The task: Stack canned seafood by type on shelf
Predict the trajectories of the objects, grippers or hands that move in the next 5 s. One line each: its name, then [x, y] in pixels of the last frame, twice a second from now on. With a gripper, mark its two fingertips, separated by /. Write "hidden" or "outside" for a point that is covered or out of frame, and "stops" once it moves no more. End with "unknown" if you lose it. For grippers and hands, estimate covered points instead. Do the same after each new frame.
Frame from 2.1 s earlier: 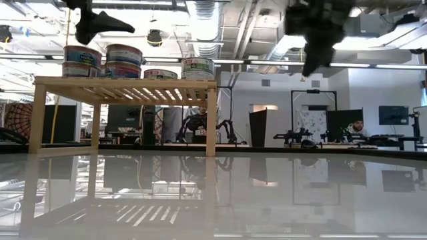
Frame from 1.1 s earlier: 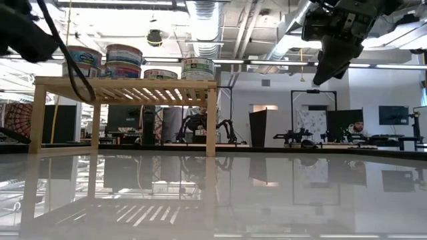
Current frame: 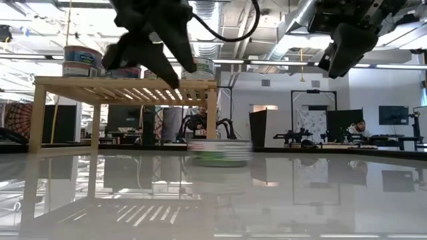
green Bumble Bee tuna can: [219, 153] [256, 153] [256, 153] [256, 153] [256, 153] [255, 153] [256, 153] [257, 153] [260, 149] [278, 140] [291, 135]
robot's left gripper: [178, 89]/[191, 78] [180, 106]/[195, 98] [197, 113]/[209, 107] [218, 113]/[229, 105] [217, 114]/[229, 106] [217, 115]/[229, 106] [216, 115]/[229, 106] [216, 116]/[229, 106] [216, 115]/[229, 106] [217, 114]/[230, 104] [211, 120]/[238, 98]
robot's right gripper: [331, 76]/[330, 78] [332, 92]/[332, 93] [357, 106]/[358, 108] [317, 99]/[320, 103] [287, 114]/[295, 128] [275, 138]/[285, 152] [277, 145]/[282, 151] [279, 146]/[282, 151] [281, 149]/[283, 151] [286, 154]/[287, 155] [284, 151]/[285, 153]

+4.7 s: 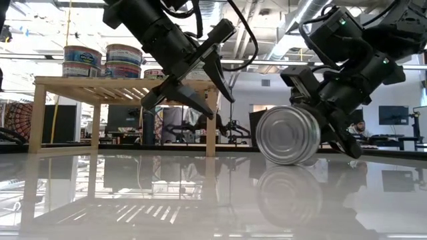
green Bumble Bee tuna can: [288, 135] [292, 135] [301, 135] [276, 141] [246, 148] [250, 153] [251, 155] [251, 155] [241, 155] [232, 155] [225, 155]
robot's left gripper: [216, 115]/[232, 102] [210, 122]/[239, 97] [195, 132]/[227, 109] [192, 134]/[223, 111] [161, 146]/[185, 130] [159, 156]/[172, 134] [191, 127]/[202, 81] [196, 134]/[217, 98] [194, 136]/[215, 101] [178, 154]/[203, 118] [182, 154]/[208, 118]
robot's right gripper: [284, 152]/[286, 154] [283, 147]/[285, 148] [313, 120]/[314, 120] [285, 93]/[285, 93] [274, 111]/[278, 114] [270, 116]/[285, 128] [270, 128]/[287, 141] [271, 132]/[282, 140] [264, 145]/[276, 154] [251, 140]/[263, 150] [249, 138]/[259, 147]

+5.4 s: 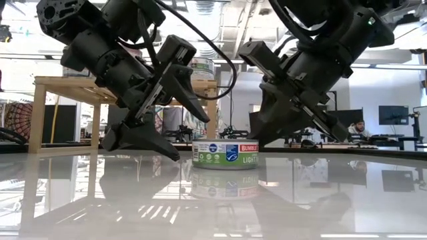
green Bumble Bee tuna can: [225, 155] [225, 155] [226, 155] [230, 155] [231, 153] [231, 151] [232, 149] [232, 149] [241, 132] [233, 133] [231, 133]
robot's left gripper: [180, 157]/[207, 124] [185, 169]/[213, 134] [187, 165]/[215, 131] [189, 164]/[216, 129] [196, 168]/[224, 129] [187, 175]/[218, 135] [190, 173]/[220, 132] [199, 167]/[230, 126] [224, 166]/[250, 120] [220, 169]/[245, 130] [229, 156]/[240, 138]
robot's right gripper: [251, 142]/[256, 146] [252, 142]/[256, 146] [253, 143]/[257, 146] [254, 144]/[256, 146] [257, 147]/[258, 148] [260, 148]/[261, 149] [262, 150]/[263, 151] [262, 150]/[263, 151] [266, 153]/[266, 154] [262, 147]/[263, 148] [266, 142]/[267, 143]

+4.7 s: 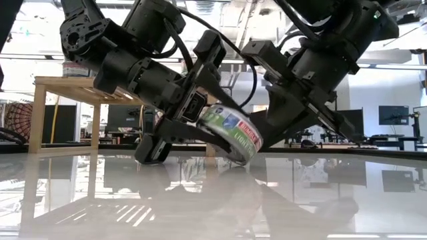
green Bumble Bee tuna can: [230, 134] [232, 128] [235, 90] [216, 48] [193, 47] [171, 45] [161, 46] [164, 50] stops
robot's left gripper: [223, 164]/[241, 137] [229, 145]/[240, 127] [240, 101]/[247, 84] [220, 52]/[226, 38] [187, 25]/[191, 13] [170, 49]/[174, 38] [174, 49]/[177, 39] [176, 54]/[177, 42] stops
robot's right gripper: [260, 145]/[261, 146] [283, 129]/[285, 131] [340, 107]/[341, 107] [332, 80]/[332, 81] [336, 77]/[335, 78] [334, 74]/[333, 75] [333, 74]/[333, 75] [337, 73]/[336, 74] [337, 73]/[336, 74] [342, 75]/[341, 76] [343, 74]/[342, 75]

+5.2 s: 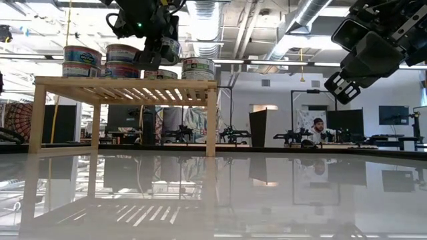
green Bumble Bee tuna can: [163, 51] [163, 53] [163, 53] [164, 54] [166, 56] [167, 57] [176, 36] [185, 15] [188, 19] [190, 23] [187, 16]
robot's left gripper: [173, 57]/[177, 45] [173, 57]/[175, 46] [173, 58]/[176, 46] [176, 60]/[178, 49] [176, 60]/[178, 49] [178, 62]/[180, 50] [178, 60]/[180, 49] [190, 21]/[196, 9] [195, 22]/[203, 11] [188, 27]/[196, 18] [180, 13]/[187, 4]
robot's right gripper: [343, 74]/[342, 75] [343, 74]/[342, 76] [347, 78]/[346, 79] [347, 77]/[346, 79] [347, 77]/[346, 78] [350, 68]/[349, 69] [351, 62]/[349, 63] [350, 66]/[349, 67] [323, 74]/[323, 75] [311, 72]/[311, 73] [286, 47]/[286, 49]

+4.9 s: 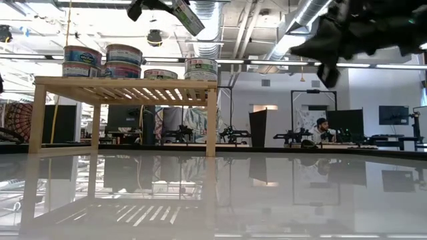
green Bumble Bee tuna can: [188, 17] [181, 10] [176, 3] [181, 2] [185, 1] [184, 0] [182, 0] [181, 2] [180, 21] [177, 40] [171, 51]
robot's left gripper: [181, 15]/[189, 6] [170, 7]/outside outside outside outside outside outside outside outside [157, 6]/outside [153, 12]/outside
robot's right gripper: [292, 54]/[292, 55] [221, 1]/[220, 20] outside/[182, 2] outside/[184, 13] outside/[186, 6] outside/[187, 3] outside/[186, 2] outside/[188, 10] [192, 13]/[191, 25] [188, 36]/[192, 47] [174, 48]/[180, 58]

